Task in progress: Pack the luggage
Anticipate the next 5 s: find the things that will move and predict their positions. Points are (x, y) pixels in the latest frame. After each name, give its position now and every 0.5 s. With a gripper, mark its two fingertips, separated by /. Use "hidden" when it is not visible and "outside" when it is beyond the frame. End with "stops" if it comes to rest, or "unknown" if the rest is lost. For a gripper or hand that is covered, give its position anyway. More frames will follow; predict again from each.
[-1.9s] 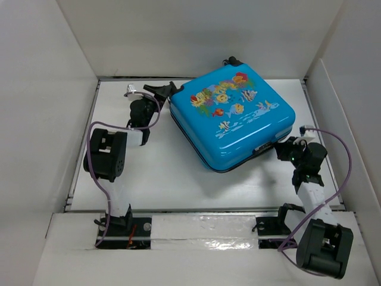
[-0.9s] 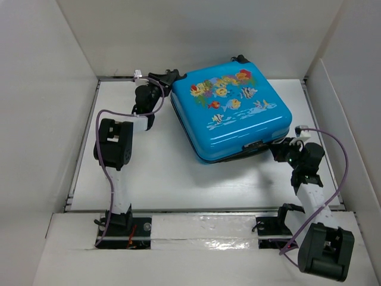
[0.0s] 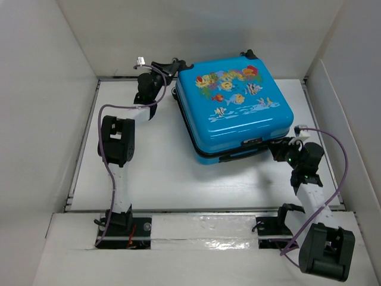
blue suitcase with fish print: (233, 109) (232, 110) (231, 111) (232, 112) (240, 115) (244, 118) (253, 123) (253, 123) (254, 124) (239, 115) (237, 109)
robot's left gripper: (177, 67)/(178, 64) (175, 70)/(175, 70) (158, 71)/(159, 70) (185, 133)/(185, 133) (193, 134)/(193, 134) (180, 127)/(185, 124) (173, 92)/(187, 83) (193, 88)/(205, 79) (198, 83)/(201, 75) (162, 87)/(163, 83) (149, 93)/(150, 93)
robot's right gripper: (268, 144)/(268, 144) (267, 144)/(267, 144) (268, 145)/(268, 145) (258, 151)/(258, 151) (221, 165)/(221, 165) (200, 164)/(200, 164) (234, 177)/(234, 177) (236, 178)/(236, 178) (237, 178)/(237, 178) (243, 169)/(243, 169) (253, 155)/(253, 155)

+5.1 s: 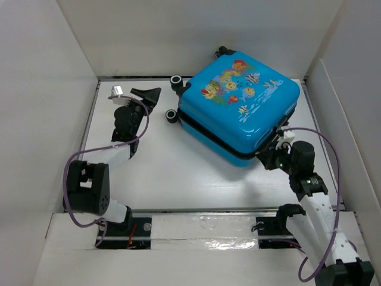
robot's left gripper: (153, 96)/(158, 89) (171, 96)/(179, 86) (178, 91)/(180, 82) (177, 84)/(178, 76) (179, 80)/(181, 71) (176, 89)/(178, 81) (174, 93)/(176, 85) (177, 88)/(179, 79) (179, 94)/(180, 85) (178, 100)/(179, 91) (177, 94)/(178, 85)
robot's right gripper: (257, 154)/(257, 154) (257, 149)/(257, 149) (252, 155)/(256, 154) (250, 158)/(258, 155) (251, 154)/(262, 150) (256, 156)/(261, 155) (251, 157)/(259, 155) (255, 155)/(263, 153) (259, 158)/(264, 156) (257, 161)/(261, 161) (254, 160)/(259, 159)

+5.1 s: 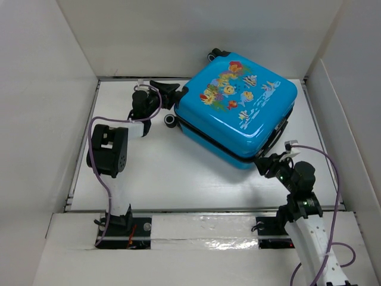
robot's left gripper: (177, 94)/(178, 86) (180, 86)/(180, 78) (180, 87)/(181, 79) (179, 91)/(180, 82) (178, 93)/(178, 85) (182, 88)/(183, 79) (183, 92)/(184, 85) (183, 102)/(182, 93) (166, 97)/(169, 85) (182, 107)/(182, 107) (199, 140)/(199, 140)
robot's right gripper: (253, 159)/(259, 158) (259, 153)/(266, 151) (262, 155)/(267, 154) (255, 159)/(262, 158) (255, 157)/(263, 155) (261, 151)/(270, 149) (265, 151)/(271, 150) (264, 146)/(274, 145) (272, 143)/(275, 143) (266, 158)/(269, 158) (258, 157)/(264, 157)

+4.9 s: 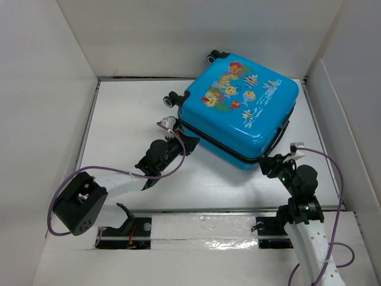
robot's left gripper: (197, 138)/(197, 138) (216, 147)/(216, 147) (227, 147)/(227, 147) (232, 159)/(232, 159) (240, 166)/(240, 166) (247, 161)/(247, 161) (255, 157)/(256, 158) (191, 126)/(202, 125) (158, 92)/(171, 82) (167, 87)/(179, 76) (172, 86)/(177, 78)
robot's right gripper: (258, 157)/(264, 157) (258, 157)/(269, 157) (253, 157)/(261, 156) (260, 155)/(260, 155) (261, 158)/(261, 158) (263, 163)/(263, 163) (256, 160)/(256, 160) (238, 159)/(238, 159) (216, 156)/(216, 156) (223, 159)/(223, 159) (224, 160)/(224, 160)

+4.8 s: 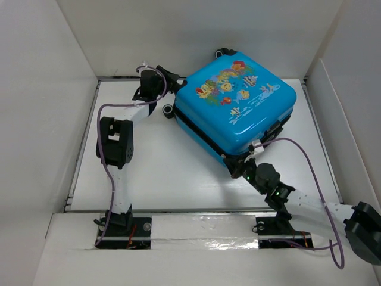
blue suitcase with fish print: (234, 109) (232, 115) (250, 127) (254, 127) (267, 122) stops
robot's left gripper: (172, 85)/(178, 78) (169, 99)/(173, 92) (192, 138)/(198, 135) (198, 141)/(207, 139) (215, 128)/(228, 128) (188, 80)/(204, 84) (200, 79)/(214, 90) (206, 85)/(214, 92) (199, 92)/(199, 93) (189, 74)/(203, 84) (194, 88)/(206, 99)
robot's right gripper: (223, 159)/(223, 159) (230, 164)/(230, 164) (214, 171)/(214, 171) (219, 174)/(219, 174) (242, 170)/(242, 170) stops

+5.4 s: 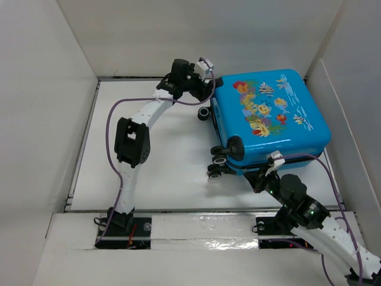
blue suitcase with fish print: (267, 122) (268, 122) (258, 118) (234, 114) (223, 117) (214, 115) (212, 114) (212, 114) (213, 114) (215, 112) (215, 109)
robot's left gripper: (201, 84)/(211, 95) (209, 83)/(213, 90) (194, 87)/(200, 92) (169, 111)/(178, 114) (171, 136)/(186, 139) (228, 152)/(247, 166) (236, 155)/(253, 167) (227, 151)/(246, 163) (236, 163)/(245, 170) (245, 156)/(255, 162) (240, 147)/(249, 152)
robot's right gripper: (243, 173)/(243, 173) (243, 172)/(243, 172) (245, 170)/(245, 170) (254, 157)/(254, 157) (264, 154)/(264, 154) (253, 150)/(253, 150) (252, 157)/(252, 157) (252, 158)/(252, 158) (252, 159)/(252, 159) (244, 164)/(244, 164) (229, 157)/(229, 157)

